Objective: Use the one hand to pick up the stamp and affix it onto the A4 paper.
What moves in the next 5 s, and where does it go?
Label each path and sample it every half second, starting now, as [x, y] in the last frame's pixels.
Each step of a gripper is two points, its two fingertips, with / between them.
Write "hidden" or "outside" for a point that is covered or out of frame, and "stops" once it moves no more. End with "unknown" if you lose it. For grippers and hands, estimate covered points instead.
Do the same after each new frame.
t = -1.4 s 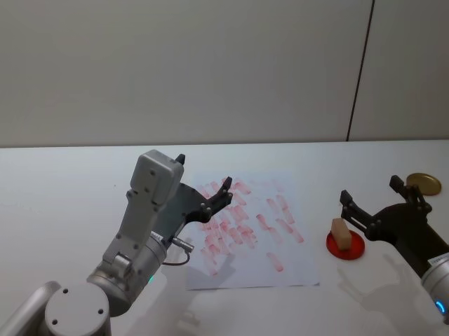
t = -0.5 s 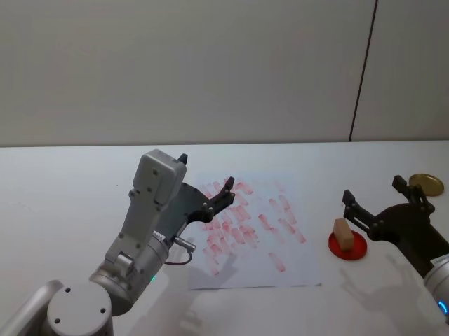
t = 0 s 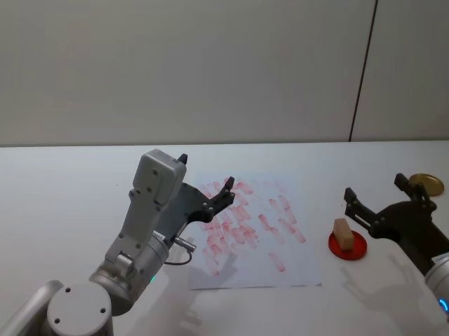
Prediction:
tan block stamp: [343, 234] [343, 234] [343, 234] [343, 234] [343, 234] [344, 234] [344, 234] [347, 233] [351, 230] [361, 218] [361, 232]
robot's right gripper: [346, 193]/[392, 178] [362, 183]/[411, 173] [358, 194]/[406, 185] [346, 215]/[391, 206] [340, 223]/[384, 213] [332, 225]/[376, 214] [325, 227]/[363, 217] [333, 228]/[351, 223] [340, 223]/[350, 221] [349, 211]/[360, 209] [349, 225]/[360, 222]

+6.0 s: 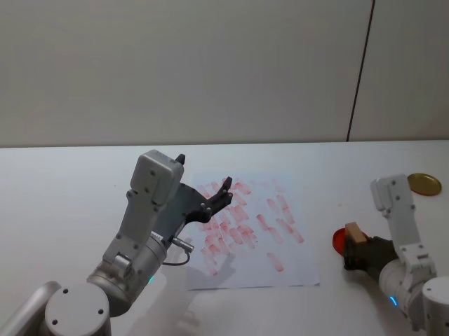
tan block stamp: [356, 238] [360, 213] [360, 186] [321, 207] [296, 232] [293, 243] [292, 245] [291, 242] [295, 224] [299, 206] [307, 192]
robot's right gripper: [346, 241]/[356, 238] [350, 215]/[361, 212] [347, 186]/[358, 183] [308, 208]/[318, 205] [283, 235]/[292, 231] [282, 247]/[291, 243] [281, 254]/[290, 249] [281, 256]/[290, 252] [282, 256]/[291, 252] [284, 235]/[293, 231] [293, 184]/[303, 179]

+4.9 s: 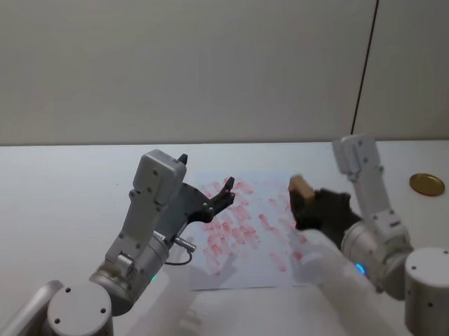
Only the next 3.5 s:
tan block stamp: [302, 192] [327, 195] [352, 197] [377, 200] [369, 222] [363, 235] stops
robot's right gripper: [288, 194]/[298, 190] [323, 159]/[334, 155] [355, 174]/[366, 171] [364, 201]/[375, 198] [357, 219]/[368, 217] [346, 224]/[369, 219] [340, 212]/[383, 202] [350, 191]/[396, 180]

